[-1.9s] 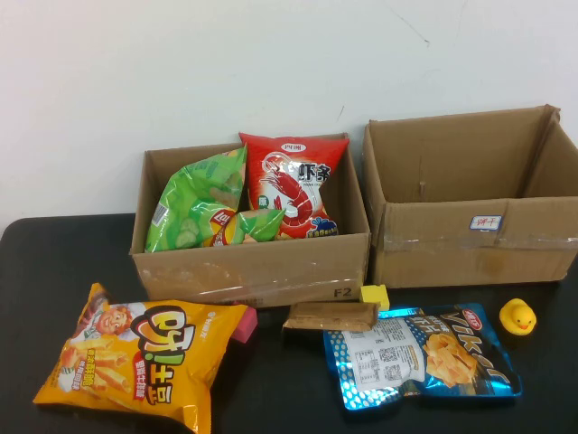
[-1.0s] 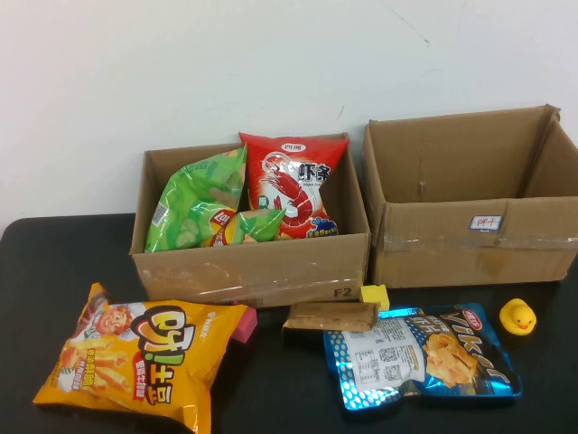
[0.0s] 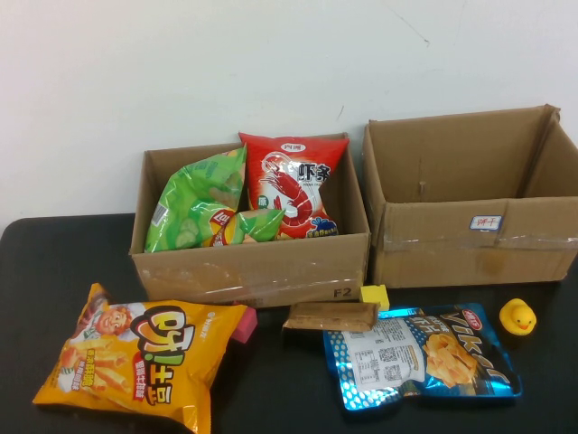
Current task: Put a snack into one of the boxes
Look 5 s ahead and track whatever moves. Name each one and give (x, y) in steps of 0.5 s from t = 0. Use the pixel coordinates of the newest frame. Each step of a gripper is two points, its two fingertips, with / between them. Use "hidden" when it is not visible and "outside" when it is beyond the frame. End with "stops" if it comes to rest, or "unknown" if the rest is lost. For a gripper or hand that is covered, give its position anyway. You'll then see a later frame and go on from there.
yellow chip bag: (140, 358) (140, 358) (140, 358) (140, 358) (140, 358) (140, 358) (139, 360) (133, 361) (146, 360) (202, 384) (215, 391)
robot's left gripper: outside outside outside (37, 359)/(40, 359) (154, 368)/(206, 385) (154, 348)/(206, 372) (175, 361)/(219, 378) (191, 372)/(193, 373) (189, 353)/(189, 353) (190, 304)/(190, 304) (263, 303)/(265, 303)

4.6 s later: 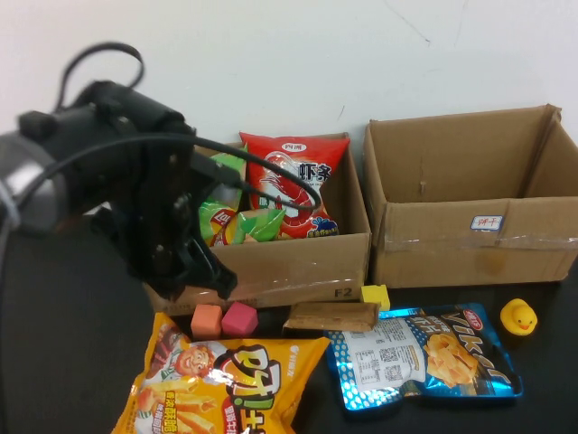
yellow chip bag: (215, 391) (215, 391) (215, 391) (215, 391) (218, 387) (237, 257) (254, 142) (256, 158) (259, 165) (262, 167) (265, 168)
robot's left gripper: (188, 295)/(188, 295) (279, 317)/(290, 321) (261, 369)/(306, 409) (280, 394)/(285, 400) (269, 393)/(271, 394) (305, 199)/(306, 200) (309, 129)/(310, 130) (283, 170)/(313, 194) (287, 67)/(331, 90) (316, 72)/(322, 76) outside
robot's right gripper: outside outside outside outside outside outside outside outside outside outside (540, 431)/(569, 394)

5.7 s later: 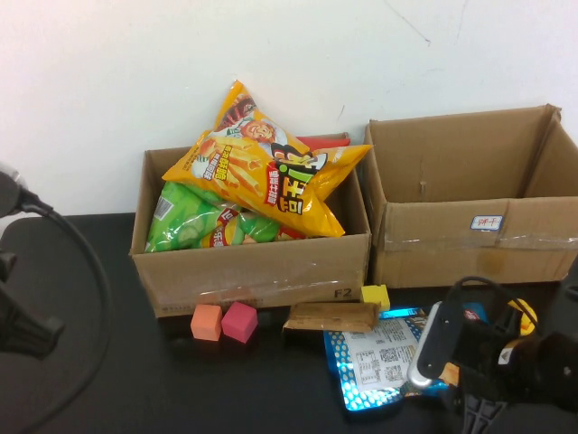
blue chip bag: (419, 355) (410, 352) (401, 348) (356, 272) (301, 178) (247, 80) (234, 71) (215, 103) (197, 132) stops
brown snack packet: (331, 316) (327, 317) (322, 318) (315, 329) (308, 343) (303, 354) stops
yellow cube: (375, 300) (368, 300) (361, 299) (357, 302) (354, 306) stops
robot's left gripper: (18, 266)/(18, 266) (15, 271)/(15, 271) (14, 272)/(14, 272) (24, 276)/(24, 276) outside outside outside outside outside outside (102, 418)/(102, 418)
robot's right gripper: (442, 393)/(457, 353) (419, 385)/(435, 351) (422, 360)/(424, 358) (410, 366)/(410, 365) (398, 266)/(399, 265) (301, 69)/(302, 68) (263, 93)/(268, 91) (239, 98)/(270, 84) (283, 52)/(317, 34) (377, 162)/(404, 143) (434, 319)/(460, 300)

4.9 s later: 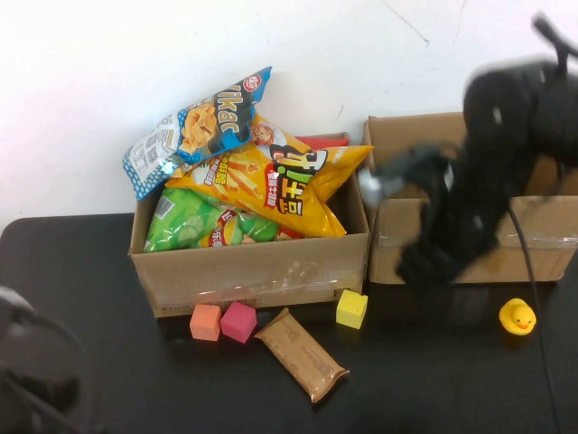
brown snack packet: (303, 354) (303, 354) (303, 354) (300, 355) (295, 357) (286, 364) (288, 367) (298, 361) (296, 367) (292, 372) (292, 372)
robot's left gripper: (80, 395)/(80, 395) (189, 425)/(189, 425) (281, 392)/(300, 388) (303, 352)/(349, 333) (297, 369)/(337, 362) (280, 391)/(319, 387) (290, 392)/(328, 377) (301, 385)/(318, 378) (307, 353)/(307, 353) (293, 368)/(323, 364) (281, 376)/(334, 367)
robot's right gripper: (414, 296)/(441, 278) (503, 358)/(505, 356) (548, 326)/(549, 325) (567, 312)/(567, 312) (571, 313)/(572, 312) (571, 313)/(572, 312) (568, 311)/(568, 311) (566, 310)/(566, 310) (566, 310)/(566, 309) (561, 307)/(561, 307) (558, 306)/(558, 305)

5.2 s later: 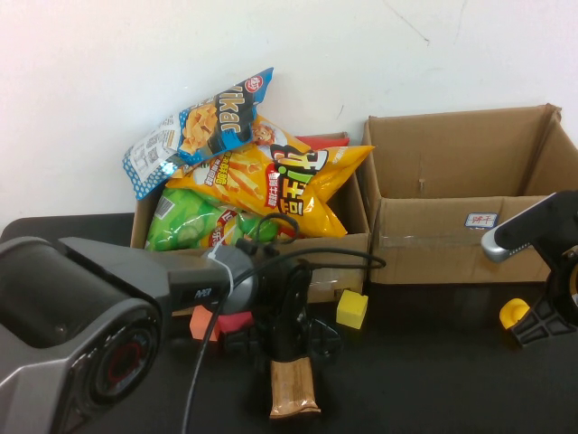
brown snack packet: (292, 372) (284, 376) (327, 297) (386, 208) (424, 163) hidden hidden hidden hidden hidden hidden
robot's left gripper: (282, 375)/(330, 368) (281, 386)/(315, 383) (309, 328)/(346, 329) (408, 117)/(450, 117) (410, 123)/(462, 136) (379, 16)/(380, 17) outside outside (19, 344)/(19, 344) (21, 355)/(21, 355) outside
robot's right gripper: (558, 305)/(558, 305) (558, 305)/(558, 305) (569, 301)/(569, 301) outside outside (561, 317)/(561, 317) (527, 280)/(527, 280) outside outside outside outside

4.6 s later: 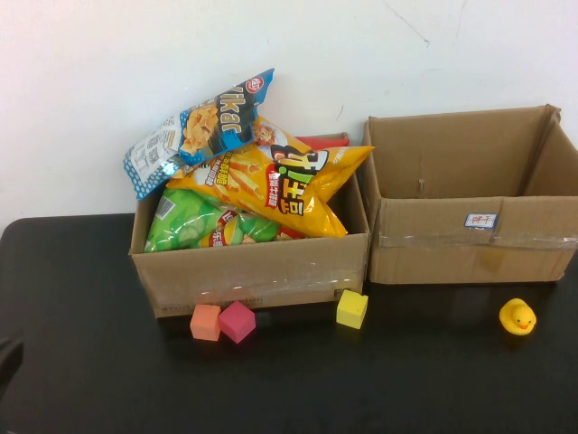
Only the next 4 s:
robot's left gripper: (21, 355)/(21, 355) outside outside outside outside outside stops

